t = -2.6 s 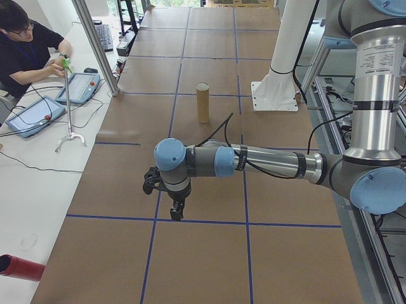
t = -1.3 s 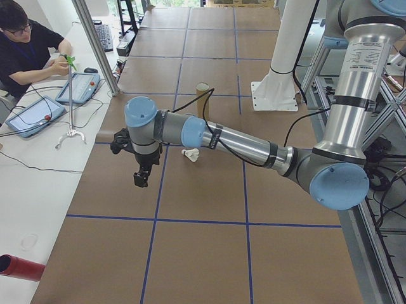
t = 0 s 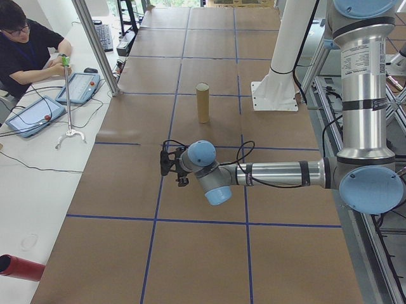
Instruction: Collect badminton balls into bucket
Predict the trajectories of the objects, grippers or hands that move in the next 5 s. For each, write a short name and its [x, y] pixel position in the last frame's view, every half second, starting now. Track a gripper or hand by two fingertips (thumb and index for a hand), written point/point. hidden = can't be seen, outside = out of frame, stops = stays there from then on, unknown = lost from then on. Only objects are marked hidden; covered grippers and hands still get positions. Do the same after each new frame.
black robot gripper: [181, 186]/[185, 181] [187, 174]/[189, 168] [190, 165]/[192, 158] [189, 161]/[192, 154] [188, 158]/[191, 152] [187, 158]/[190, 152] [187, 157]/[189, 152] [187, 154]/[189, 152] [191, 149]/[193, 146] [196, 139]/[198, 136] [201, 127]/[205, 125]
human hand (bare wrist) on the left: [63, 65]/[68, 68] [63, 66]/[67, 69] [62, 67]/[66, 70] [60, 67]/[65, 70] [59, 66]/[65, 70] [58, 66]/[64, 69] [57, 66]/[63, 70] [55, 67]/[62, 71] [57, 69]/[63, 73] [49, 56]/[54, 59] [38, 38]/[43, 38]
human hand (with wristwatch) on the right: [55, 60]/[50, 66] [54, 60]/[49, 66] [54, 60]/[49, 66] [53, 61]/[49, 66] [53, 62]/[49, 67] [52, 62]/[49, 67] [52, 62]/[49, 67] [52, 62]/[50, 67] [49, 63]/[46, 68] [46, 59]/[43, 64] [43, 53]/[39, 57]

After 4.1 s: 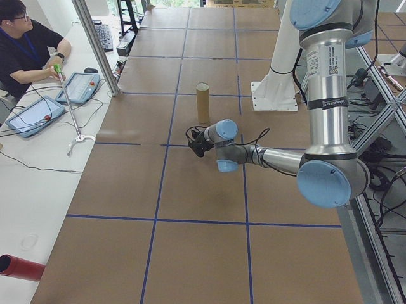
white shuttlecock: hidden hidden [205, 124] [204, 112] [202, 95] [200, 78] [201, 77] [202, 78] [202, 83] [202, 87] [202, 87]
black robot gripper: [192, 147]/[194, 144] [197, 136]/[200, 133] [203, 124]/[206, 122] [202, 108]/[206, 107] [199, 91]/[202, 89] [196, 73]/[198, 72] [196, 72]/[199, 70] [197, 73]/[200, 71] [197, 73]/[201, 73] [195, 73]/[201, 75] [192, 79]/[195, 76]
human hand (bare wrist) on the left: [57, 69]/[63, 74] [46, 51]/[51, 53] [35, 33]/[40, 33] [27, 41]/[30, 41] [20, 58]/[22, 60] [14, 76]/[14, 80] [10, 84]/[11, 88] [7, 91]/[8, 95] [6, 92]/[7, 98] stops
human hand (with wristwatch) on the right: [49, 63]/[45, 68] [45, 57]/[42, 62] [42, 51]/[38, 55] [39, 38]/[35, 40] [38, 23]/[32, 22] [36, 7]/[29, 3] [35, 15]/[27, 16] [35, 26]/[26, 34] [37, 28]/[30, 30] [40, 28]/[34, 23] [39, 27]/[33, 23]

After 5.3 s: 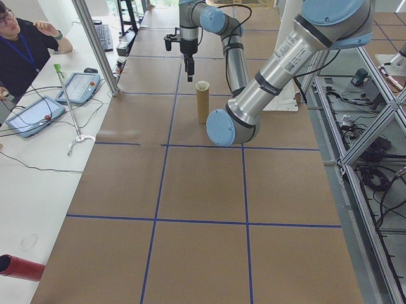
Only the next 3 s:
black robot gripper: [190, 82]/[191, 77] [169, 115]/[171, 109] [157, 147]/[160, 141] [169, 179]/[172, 173] [180, 211]/[183, 205] [185, 227]/[187, 222] [180, 222]/[183, 218]
human hand (with wristwatch) on the right: [38, 27]/[33, 23] [31, 31]/[25, 25] [27, 34]/[20, 26] [27, 34]/[20, 28] [28, 35]/[20, 29] [28, 34]/[21, 31] [28, 31]/[23, 33]

